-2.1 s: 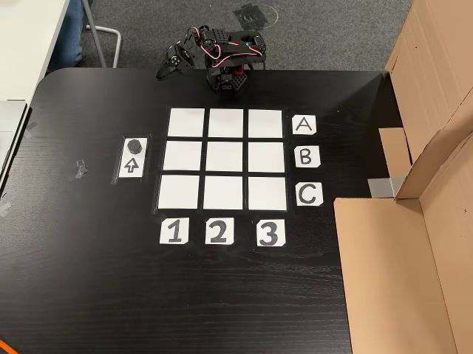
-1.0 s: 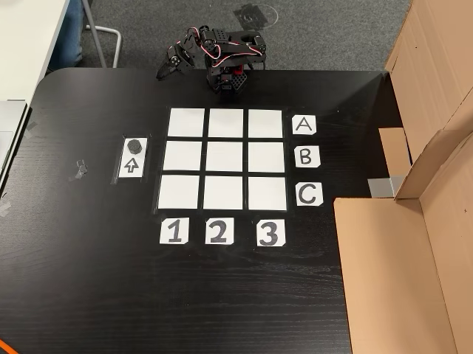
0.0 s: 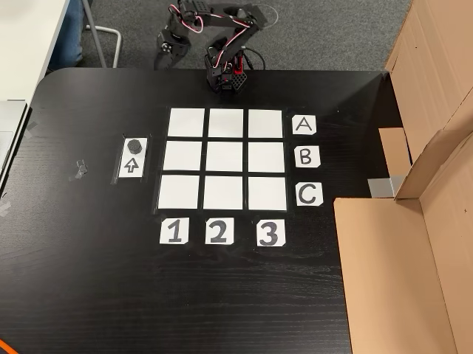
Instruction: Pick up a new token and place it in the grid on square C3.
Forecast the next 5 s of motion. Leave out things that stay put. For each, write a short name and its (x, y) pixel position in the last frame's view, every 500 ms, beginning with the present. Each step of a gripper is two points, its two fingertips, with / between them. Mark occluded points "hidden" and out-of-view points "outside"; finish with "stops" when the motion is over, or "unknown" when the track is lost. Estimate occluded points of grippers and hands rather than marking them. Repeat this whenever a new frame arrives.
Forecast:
dark octagonal token: (135, 146) (135, 146) (135, 146) (135, 146) (135, 146) (135, 146) (135, 146) (136, 145) (137, 144) (138, 142) (138, 137)
gripper: (164, 72)/(156, 70) (158, 77)/(139, 78) (155, 86)/(127, 94) (148, 96)/(119, 107) (140, 109)/(109, 120) (142, 121)/(112, 135) (142, 130)/(111, 145) (144, 136)/(113, 152) (144, 139)/(113, 154) (144, 141)/(135, 146) (142, 134)/(133, 139)

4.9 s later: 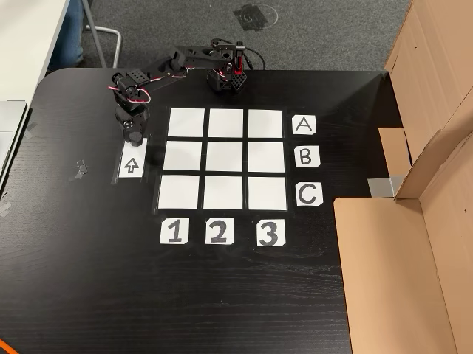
dark octagonal token: (135, 138) (151, 133) (187, 130) (220, 127) (235, 139) (245, 153) (254, 166) (257, 172) (259, 177) (259, 182) (258, 187)
gripper: (140, 136)/(132, 140) (156, 132)/(148, 138) (190, 126)/(185, 133) (222, 122)/(218, 129) (240, 133)/(238, 140) (248, 153)/(246, 161) (254, 163)/(252, 171) (257, 168)/(256, 176) (258, 173)/(258, 181) (261, 177)/(260, 185) (261, 178)/(261, 188)

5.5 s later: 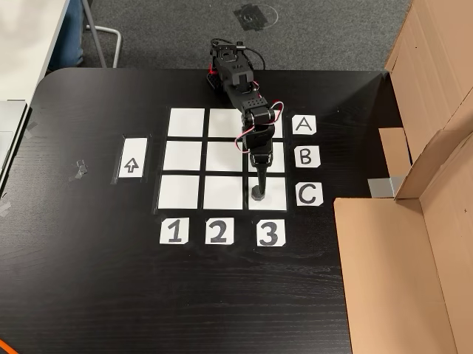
gripper: (262, 175)/(262, 195) (253, 161)/(252, 183) (216, 134)/(207, 144) (166, 108)/(150, 103) (144, 81)/(143, 81) (153, 75)/(153, 75) (157, 83)/(157, 83) (156, 84)/(156, 84) (160, 86)/(160, 86) stops

